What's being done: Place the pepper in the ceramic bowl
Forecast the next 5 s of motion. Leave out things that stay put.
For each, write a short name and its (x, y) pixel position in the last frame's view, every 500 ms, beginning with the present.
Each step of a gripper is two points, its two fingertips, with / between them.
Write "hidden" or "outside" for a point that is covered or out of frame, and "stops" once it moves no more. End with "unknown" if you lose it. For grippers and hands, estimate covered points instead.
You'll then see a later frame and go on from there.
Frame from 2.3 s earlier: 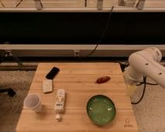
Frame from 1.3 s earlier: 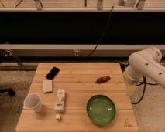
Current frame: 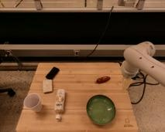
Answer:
robot's right gripper: (123, 88)/(119, 70) (120, 86)/(117, 69) (116, 87)/(113, 70) (114, 88)/(110, 71) (113, 88)/(109, 72) (111, 88)/(107, 73) (111, 88)/(106, 73) (110, 88)/(105, 74) (108, 89)/(103, 76) (108, 90)/(102, 77) (107, 90)/(101, 77)

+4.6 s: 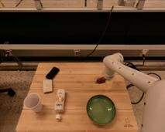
red pepper: (103, 80) (104, 81) (104, 82) (104, 83) (104, 82) (105, 82) (106, 84) (106, 88) (106, 91) (106, 94) (105, 97)
robot's right gripper: (108, 90)/(102, 77) (107, 90)/(101, 78) (106, 90)/(101, 79) (103, 86)/(102, 83) (103, 84)/(103, 83) (103, 84)/(103, 83) (104, 86)/(104, 85) (104, 90)/(104, 89) (105, 94)/(104, 93) (104, 98)/(104, 97) (104, 99)/(103, 98)

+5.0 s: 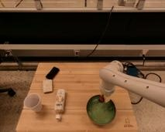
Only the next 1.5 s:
red pepper: (105, 97) (105, 99) (105, 100) (101, 103)
robot's right gripper: (104, 99)/(103, 98) (104, 103)/(101, 99) (107, 108)/(99, 96) (109, 110)/(97, 95)

